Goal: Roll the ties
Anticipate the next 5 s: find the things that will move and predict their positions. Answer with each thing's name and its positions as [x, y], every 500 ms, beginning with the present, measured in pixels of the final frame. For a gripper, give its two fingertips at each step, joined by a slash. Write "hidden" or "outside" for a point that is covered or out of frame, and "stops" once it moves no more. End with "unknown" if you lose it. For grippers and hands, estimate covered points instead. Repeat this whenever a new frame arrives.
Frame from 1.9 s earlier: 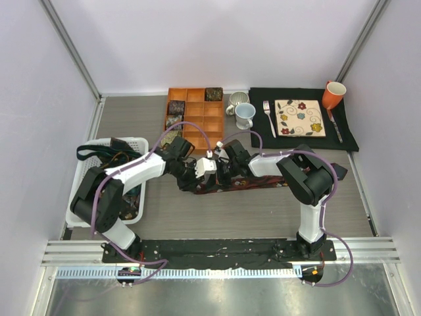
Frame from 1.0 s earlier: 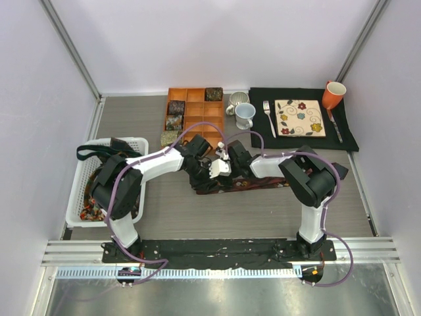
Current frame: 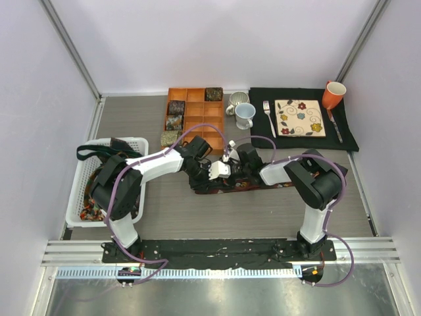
dark red patterned tie: [270, 180] [270, 180] [270, 180] [271, 180] [273, 180] [276, 180] stops
robot's left gripper: [204, 187]/[204, 192] [204, 187]/[204, 192] [195, 171]/[199, 190] [195, 172]/[200, 192] [203, 178]/[207, 197] [209, 179]/[212, 196] [214, 185]/[216, 196] [215, 186]/[217, 193] [219, 186]/[220, 193] stops
robot's right gripper: [205, 184]/[209, 187] [206, 187]/[206, 187] [207, 187]/[207, 187] [209, 187]/[209, 187] [216, 188]/[216, 188] [223, 189]/[223, 189] [222, 189]/[222, 189] [223, 190]/[223, 190] [223, 190]/[223, 190] [225, 188]/[227, 189] [226, 182]/[232, 185]

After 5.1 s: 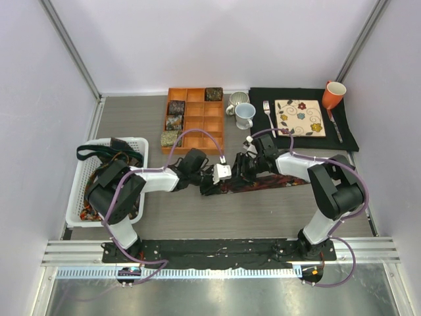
robot's right gripper: [226, 182]/[232, 185] [221, 186]/[224, 187] [224, 188]/[224, 188] [228, 189]/[228, 189] [227, 187]/[229, 189] [226, 180]/[231, 183] [220, 184]/[224, 187] [217, 181]/[224, 184] [220, 186]/[220, 186] [229, 186]/[229, 186] [234, 188]/[234, 188]

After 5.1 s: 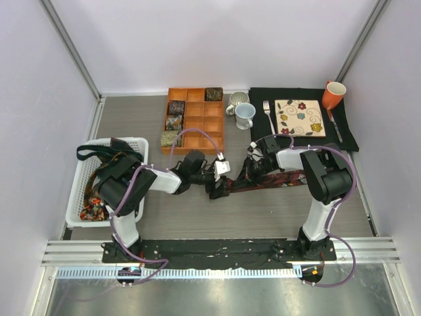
dark red patterned tie: [281, 179] [279, 181] [276, 183] stops
robot's left gripper: [226, 178]/[230, 194] [230, 186]/[230, 191] [220, 187]/[223, 201] [224, 190]/[225, 195] [221, 191]/[222, 196] [220, 191]/[221, 196] [220, 187]/[223, 201] [226, 183]/[230, 196] [225, 186]/[227, 198] [225, 186]/[226, 198] [226, 190]/[227, 196]
robot's right gripper: [234, 188]/[234, 188] [232, 189]/[232, 189] [229, 193]/[229, 193] [228, 193]/[228, 193] [227, 180]/[234, 183] [222, 190]/[224, 190] [230, 189]/[230, 189] [232, 190]/[232, 190] [233, 190]/[233, 190] [233, 193]/[233, 193] [230, 193]/[230, 193]

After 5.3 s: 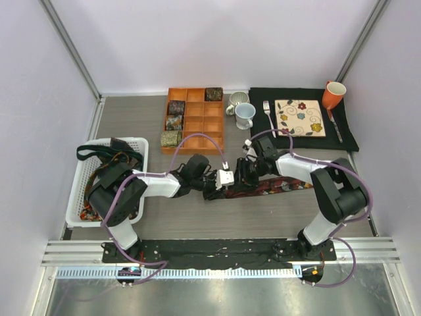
robot's left gripper: [223, 190]/[224, 196] [223, 190]/[224, 196] [222, 186]/[223, 198] [223, 184]/[227, 201] [228, 182]/[232, 197] [226, 188]/[228, 195] [223, 188]/[224, 195] [223, 187]/[224, 197] [217, 160]/[227, 180] [222, 179]/[230, 197] [228, 183]/[234, 195]
robot's right gripper: [229, 188]/[235, 190] [222, 188]/[228, 190] [227, 190]/[227, 190] [232, 192]/[232, 192] [236, 193]/[236, 193] [234, 190]/[239, 192] [227, 186]/[233, 189] [227, 188]/[227, 188] [237, 191]/[237, 191] stops

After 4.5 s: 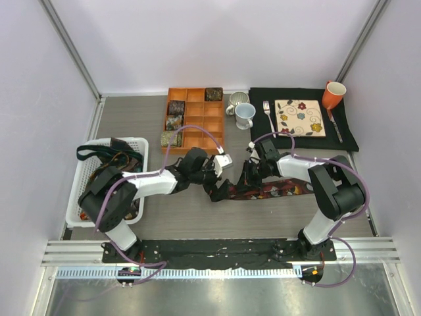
dark red patterned tie: [276, 188] [273, 187] [271, 187] stops
robot's left gripper: [222, 179]/[230, 197] [228, 183]/[234, 195] [224, 186]/[227, 192] [224, 185]/[227, 191] [224, 184]/[226, 190] [222, 187]/[223, 194] [224, 187]/[225, 194] [224, 187]/[225, 194] [222, 181]/[225, 195] [226, 178]/[230, 196] [228, 187]/[229, 194]
robot's right gripper: [236, 191]/[236, 191] [236, 191]/[236, 191] [232, 187]/[232, 187] [240, 185]/[242, 186] [241, 190]/[242, 191] [240, 190]/[241, 191] [235, 182]/[241, 186] [227, 188]/[232, 190] [230, 188]/[230, 188] [235, 191]/[235, 191] [234, 191]/[234, 191]

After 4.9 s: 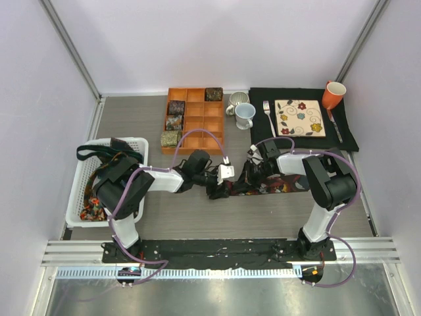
dark red patterned tie: [270, 185] [266, 186] [265, 186] [264, 186] [264, 186] [265, 186] [266, 186] [266, 186] [265, 185] [261, 187] [259, 190]
robot's left gripper: [228, 184]/[229, 196] [227, 188]/[227, 193] [224, 188]/[224, 193] [225, 187]/[226, 193] [225, 187]/[226, 193] [223, 182]/[227, 198] [227, 178]/[232, 195] [229, 182]/[235, 196] [233, 185]/[236, 191] [225, 185]/[227, 192] [225, 184]/[226, 192]
robot's right gripper: [234, 191]/[234, 191] [238, 184]/[241, 186] [239, 190]/[242, 191] [233, 182]/[239, 185] [229, 185]/[230, 185] [231, 185]/[231, 185] [240, 187]/[240, 187] [241, 188]/[241, 188] [240, 187]/[240, 187] [234, 182]/[238, 183] [230, 182]/[238, 186]

